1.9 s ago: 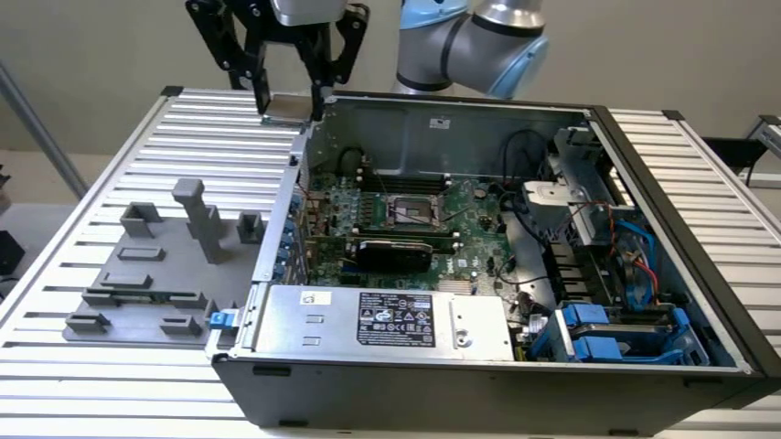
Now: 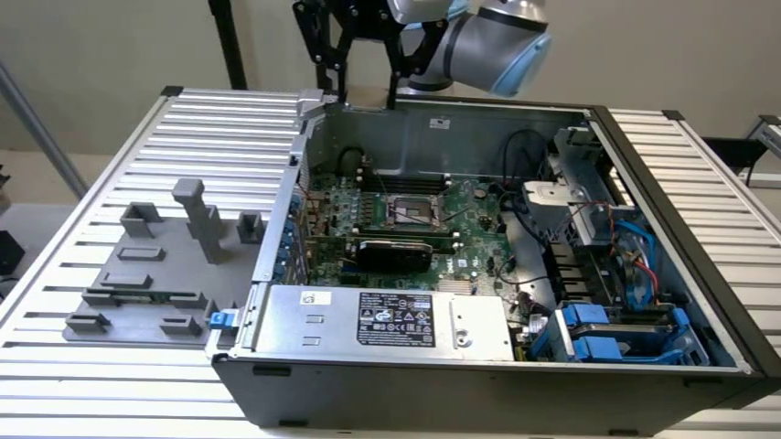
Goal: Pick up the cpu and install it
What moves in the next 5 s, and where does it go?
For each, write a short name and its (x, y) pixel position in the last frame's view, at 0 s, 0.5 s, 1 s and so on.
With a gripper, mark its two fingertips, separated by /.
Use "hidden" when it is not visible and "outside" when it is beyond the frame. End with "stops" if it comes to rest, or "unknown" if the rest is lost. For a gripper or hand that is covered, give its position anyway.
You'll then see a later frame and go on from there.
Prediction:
square silver CPU: (366, 98) (377, 95) (389, 93) (402, 93) (416, 95) (426, 97) (433, 101) stops
gripper: (389, 106)/(347, 102) (398, 102)/(358, 97) (406, 98)/(367, 94) (421, 99)/(383, 95) (435, 100)/(397, 97) (448, 102)/(410, 100) (452, 106)/(415, 104) stops

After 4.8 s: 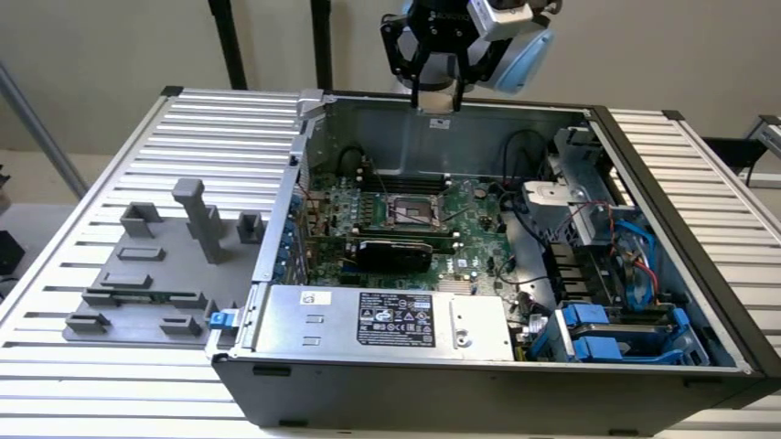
square silver CPU: (436, 102) (436, 103) (436, 104) (436, 104) (436, 105) (435, 106) (434, 107) (434, 109) (434, 112) (434, 115) (433, 118)
gripper: (453, 108)/(417, 106) (454, 109)/(417, 106) (454, 111)/(418, 105) (455, 112)/(419, 105) (455, 114)/(420, 105) (454, 115)/(421, 104) (454, 117)/(422, 105) (453, 119)/(423, 105) (452, 121)/(425, 106) (451, 124)/(426, 108) (449, 129)/(426, 112)

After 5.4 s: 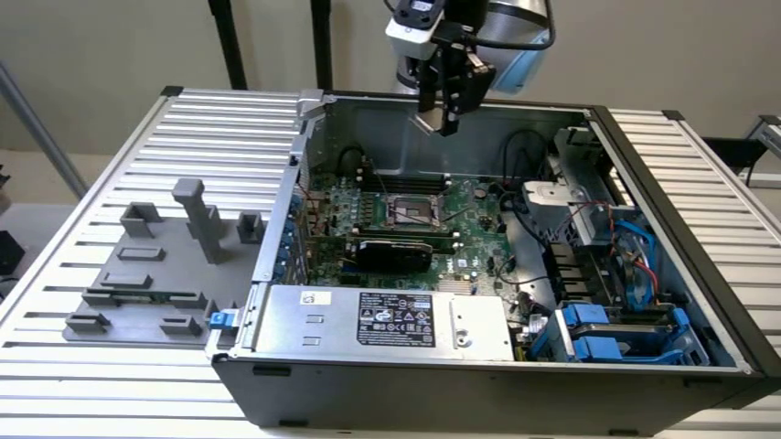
square silver CPU: (433, 121) (432, 125) (432, 130) (431, 136) (430, 141) (429, 146) (424, 151) (419, 156) (418, 162) (417, 169) (416, 177)
gripper: (448, 134)/(427, 116) (445, 139)/(428, 121) (443, 145)/(429, 125) (441, 150)/(429, 130) (438, 156)/(430, 135) (435, 161)/(430, 140) (429, 165)/(425, 145) (422, 170)/(419, 150) (420, 176)/(418, 155) (419, 181)/(417, 161) (419, 190)/(417, 169)

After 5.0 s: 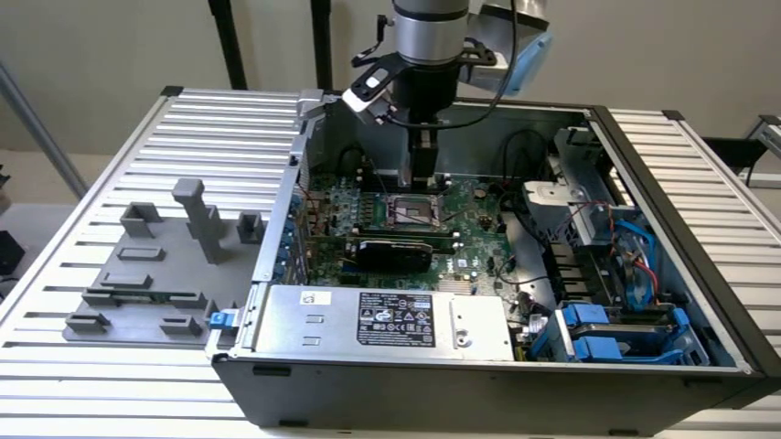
square silver CPU: (416, 177) (416, 185) (416, 192) (416, 195) (416, 198) (416, 201) (415, 204) stops
gripper: (419, 190)/(417, 169) (419, 201)/(417, 180) (418, 206)/(417, 185) (418, 210)/(417, 189) (417, 212)/(416, 191) (416, 215)/(416, 194) (416, 218)/(415, 197) stops

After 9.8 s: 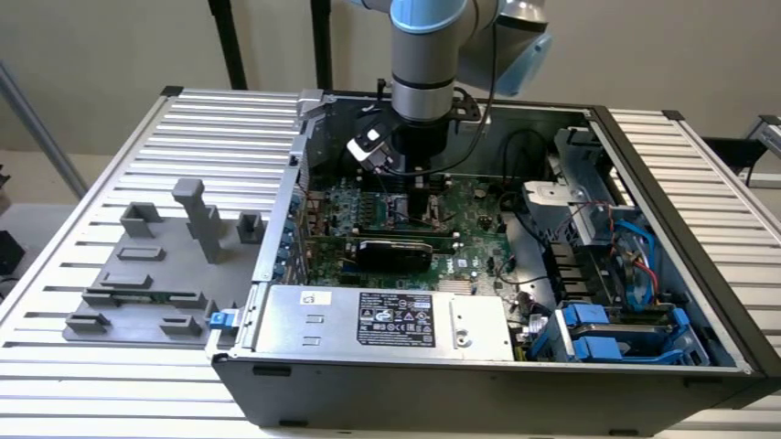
gripper: (415, 222)/(414, 196) (415, 220)/(414, 194) (414, 217)/(413, 194) (405, 213)/(405, 198) (402, 207)/(402, 202) (402, 204)/(402, 204) (402, 204)/(402, 204) (402, 204)/(402, 204) (403, 204)/(403, 204) (417, 202)/(417, 201) (434, 193)/(434, 193)

